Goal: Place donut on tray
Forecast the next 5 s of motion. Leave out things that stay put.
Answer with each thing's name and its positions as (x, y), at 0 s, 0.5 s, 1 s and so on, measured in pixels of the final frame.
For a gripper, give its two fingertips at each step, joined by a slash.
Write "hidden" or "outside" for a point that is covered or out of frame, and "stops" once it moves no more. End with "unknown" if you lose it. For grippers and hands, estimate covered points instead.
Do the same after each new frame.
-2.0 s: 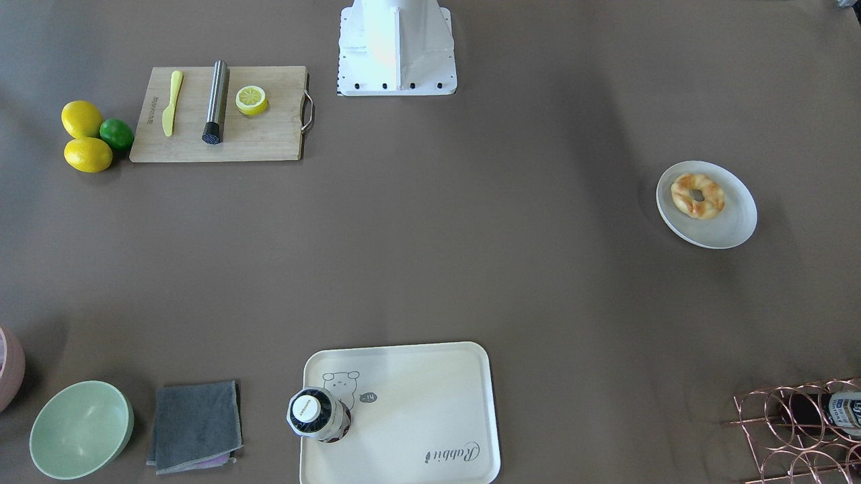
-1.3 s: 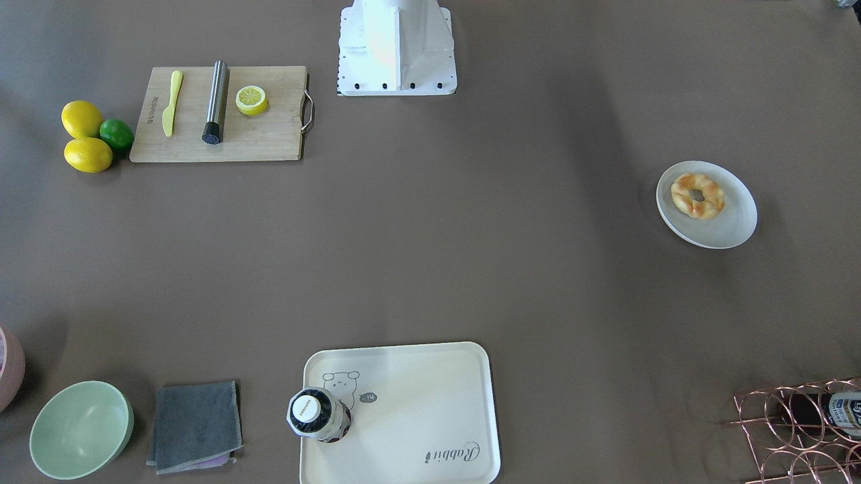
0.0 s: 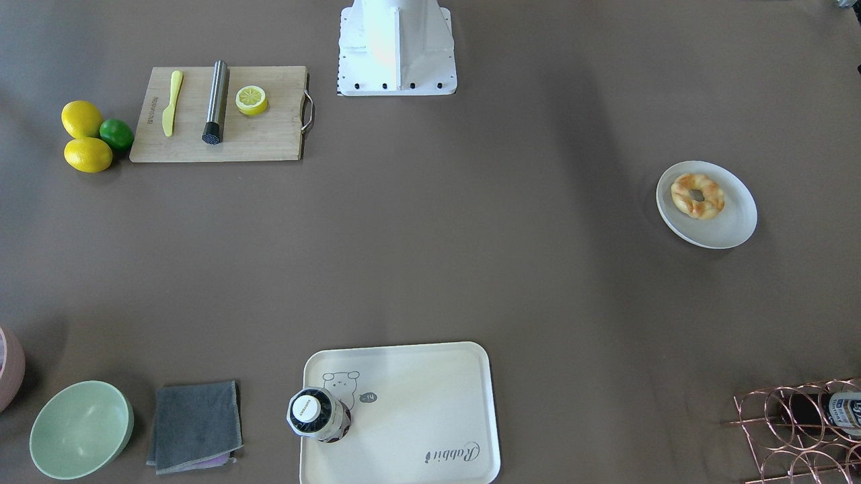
robot's left gripper: outside outside/(858, 72) outside/(859, 72) outside/(858, 71) outside/(858, 71) outside/(858, 72) outside/(858, 75) outside (858, 179)/(819, 173) (797, 198)/(763, 194) (776, 206)/(744, 203)

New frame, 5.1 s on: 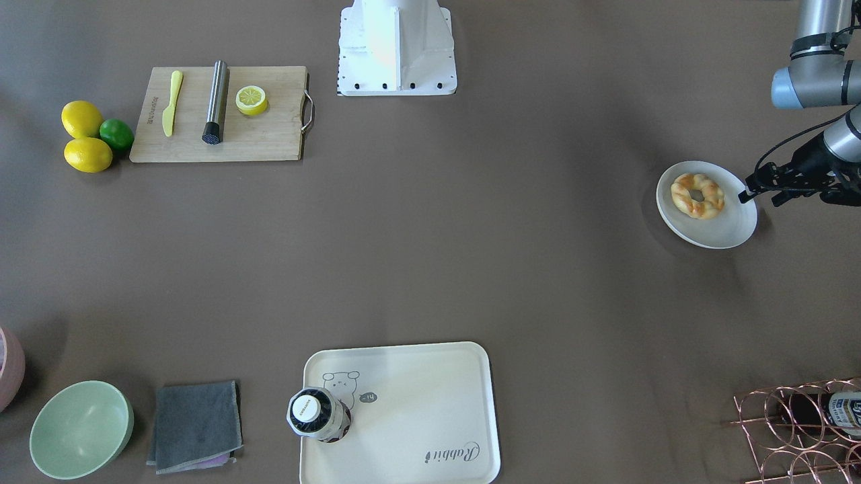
white round plate: (706, 204) (704, 206) (701, 208) (678, 219) (611, 272) (540, 331) (482, 379) (448, 398) (423, 413) stops
golden donut: (697, 196) (694, 198) (692, 199) (668, 209) (603, 260) (532, 318) (474, 366) (441, 387) (416, 402) stops
robot's left gripper: (775, 206)/(743, 203) (757, 207)/(738, 206) (743, 208)/(741, 208) (724, 212)/(722, 212) (669, 248)/(668, 249) (576, 305)/(574, 306) (517, 357)/(515, 359) (477, 374)/(476, 375) (465, 372)/(464, 374) (472, 366)/(457, 378) (522, 337)/(494, 359)

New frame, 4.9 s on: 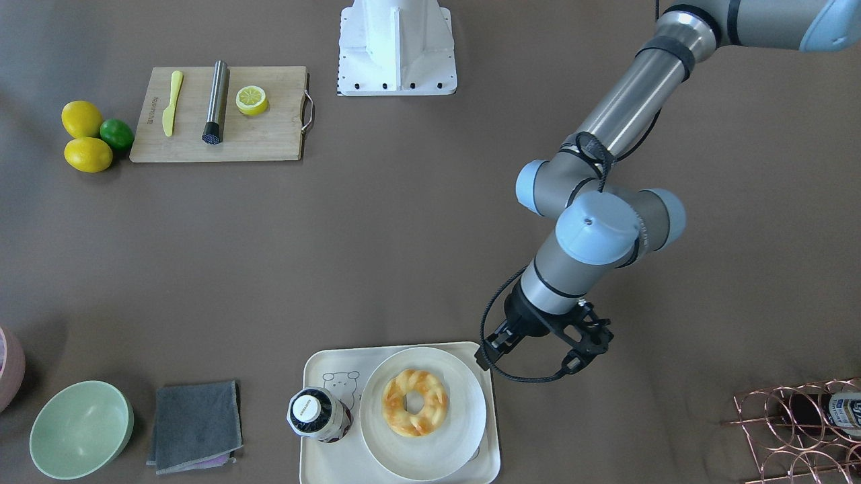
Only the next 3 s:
robot's left gripper: (510, 345)/(482, 368) (619, 271)/(587, 285) (765, 206)/(719, 204) outside/(818, 152) outside/(839, 131) outside/(840, 126) outside/(843, 123)

